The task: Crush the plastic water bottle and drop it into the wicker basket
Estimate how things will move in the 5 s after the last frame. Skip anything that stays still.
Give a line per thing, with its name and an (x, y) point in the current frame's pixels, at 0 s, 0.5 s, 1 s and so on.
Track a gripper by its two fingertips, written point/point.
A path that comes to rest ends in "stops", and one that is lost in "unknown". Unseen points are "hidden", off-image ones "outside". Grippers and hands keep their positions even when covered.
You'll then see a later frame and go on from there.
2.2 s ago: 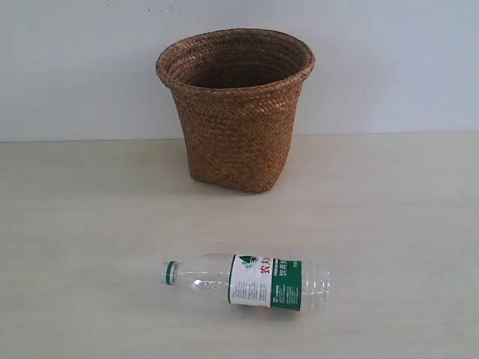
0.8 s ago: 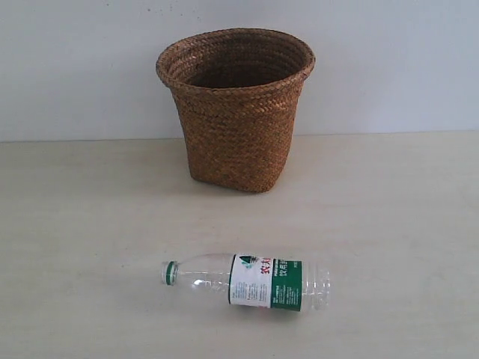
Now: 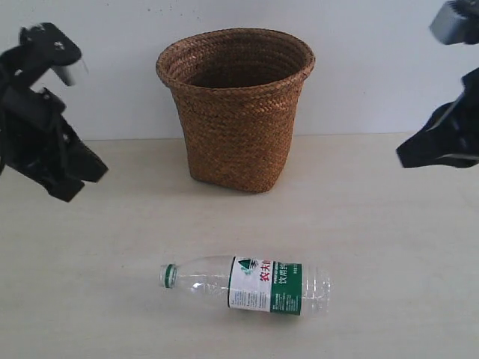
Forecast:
clear plastic water bottle: (251, 282) (251, 282) (251, 282) (252, 280) (256, 280) (256, 279) (254, 279) (255, 281) (260, 282) (262, 279) (260, 271)
robot's left gripper: (100, 171)/(101, 174) (153, 218)/(153, 235) (179, 239)/(171, 283) (192, 256)/(181, 301) (189, 271)/(182, 300) (185, 278)/(181, 300) (184, 280)/(181, 303) (183, 281)/(180, 303) (191, 281)/(192, 302) (194, 282)/(196, 302) (188, 280)/(190, 300)
robot's right gripper: (400, 158)/(401, 158) (330, 214)/(330, 213) (307, 234)/(307, 234) (306, 230)/(307, 230) (306, 230)/(307, 229) (282, 245)/(283, 245) (257, 261)/(257, 261) (264, 286)/(265, 286) (280, 293)/(281, 293) (284, 285)/(284, 285) (262, 245)/(263, 245)

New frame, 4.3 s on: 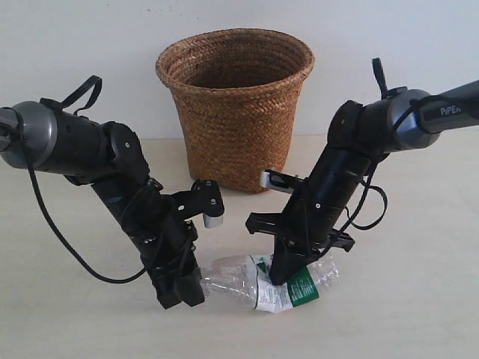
clear plastic water bottle: (263, 282) (260, 274) (258, 266) (265, 271) (271, 275) (275, 276) (276, 272) (273, 260) (269, 256) (265, 260) (264, 262)
robot's left gripper: (194, 282)/(196, 302) (188, 281)/(190, 301) (189, 277)/(191, 298) (196, 278)/(199, 298) (201, 277)/(206, 295) (205, 278)/(211, 296) (207, 278)/(212, 296) (206, 277)/(212, 295) (203, 273)/(208, 292) stops
robot's right gripper: (285, 292)/(285, 292) (287, 242)/(288, 242) (236, 256)/(237, 256) (252, 268)/(253, 268) (257, 277)/(258, 277) (268, 281)/(268, 281) (270, 282)/(270, 282) (295, 253)/(295, 253) (306, 229)/(306, 229) (306, 259)/(306, 259) (301, 270)/(301, 270)

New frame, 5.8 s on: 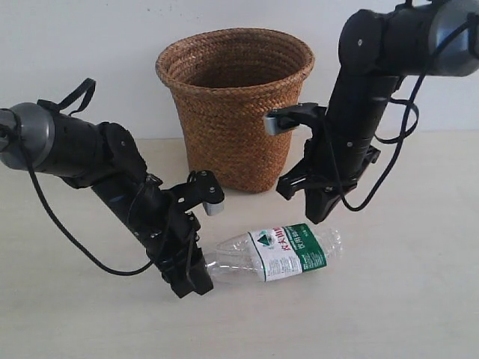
clear plastic water bottle: (268, 255) (284, 235) (244, 99) hidden hidden hidden hidden hidden hidden hidden hidden
robot's left gripper: (202, 273)/(208, 292) (204, 255)/(204, 277) (179, 11)/(199, 47) (178, 30)/(205, 71) (128, 88)/(129, 90) (53, 124)/(55, 126) (5, 186)/(8, 187) outside outside outside outside
robot's right gripper: (312, 219)/(312, 218) (412, 192)/(413, 191) (427, 208)/(428, 208) (423, 206)/(424, 206) (461, 188)/(462, 188) outside outside outside outside outside outside

